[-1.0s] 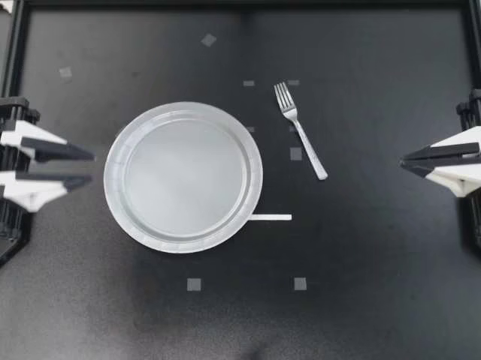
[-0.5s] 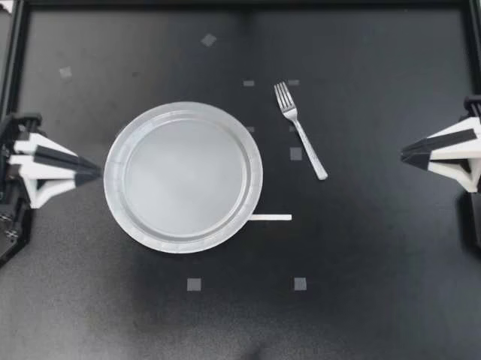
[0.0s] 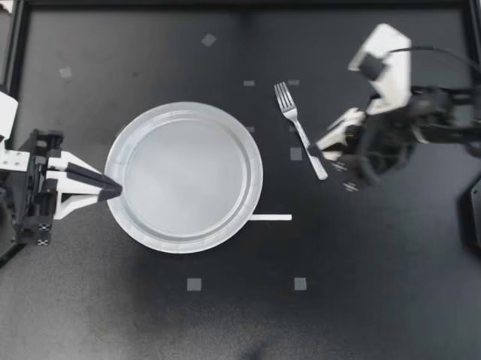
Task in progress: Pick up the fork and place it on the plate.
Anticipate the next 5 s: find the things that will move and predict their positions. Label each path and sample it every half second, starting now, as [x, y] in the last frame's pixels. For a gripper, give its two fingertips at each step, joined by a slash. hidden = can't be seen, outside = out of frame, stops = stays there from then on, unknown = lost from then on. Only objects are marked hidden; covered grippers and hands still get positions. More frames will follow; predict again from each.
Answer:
silver fork: [299, 129] [299, 129] [299, 129] [299, 129] [285, 115] [271, 100] [252, 94] [217, 124] [182, 154] [163, 167] [155, 168]
robot's left gripper: [118, 188]/[118, 190] [106, 179]/[104, 202] [104, 198]/[101, 221] [104, 199]/[100, 223] [103, 202]/[99, 226] [102, 204]/[98, 227] [108, 188]/[104, 212] [169, 189]/[168, 216] [180, 166]/[177, 219] [181, 166]/[179, 219] [179, 183]/[178, 205]
robot's right gripper: [314, 148]/[316, 145] [294, 150]/[312, 135] [296, 125]/[316, 112] [295, 131]/[315, 118] [293, 134]/[313, 121] [303, 128]/[304, 127] [253, 93]/[253, 92] [210, 132]/[210, 132] [191, 153]/[191, 153] [160, 164]/[160, 164] [160, 165]/[160, 165]

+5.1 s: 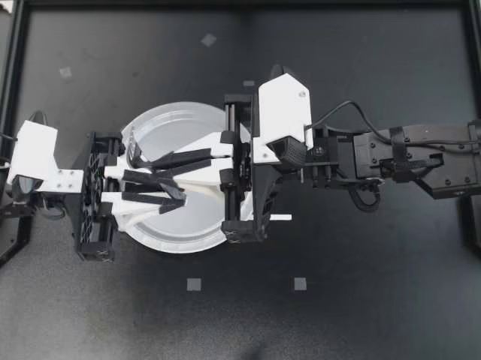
silver fork: [153, 168] [142, 183] [131, 198] [121, 212] [119, 221] [128, 226] [132, 228] [130, 231] [126, 235] stops
robot's left gripper: [179, 191]/[179, 198] [179, 193]/[178, 198] [146, 216]/[146, 220] [78, 252]/[80, 255] [82, 255]/[84, 258] [85, 258]/[87, 261] [91, 260]/[93, 264] [84, 247]/[101, 280] [93, 245]/[109, 279] [110, 242]/[124, 277] [149, 228]/[147, 273]
robot's right gripper: [160, 165]/[160, 165] [159, 175]/[161, 159] [215, 172]/[222, 108] [245, 181]/[253, 123] [250, 183]/[257, 128] [251, 183]/[259, 129] [251, 183]/[259, 130] [252, 184]/[261, 132] [253, 184]/[261, 132] [254, 184]/[262, 133] [274, 190]/[279, 135]

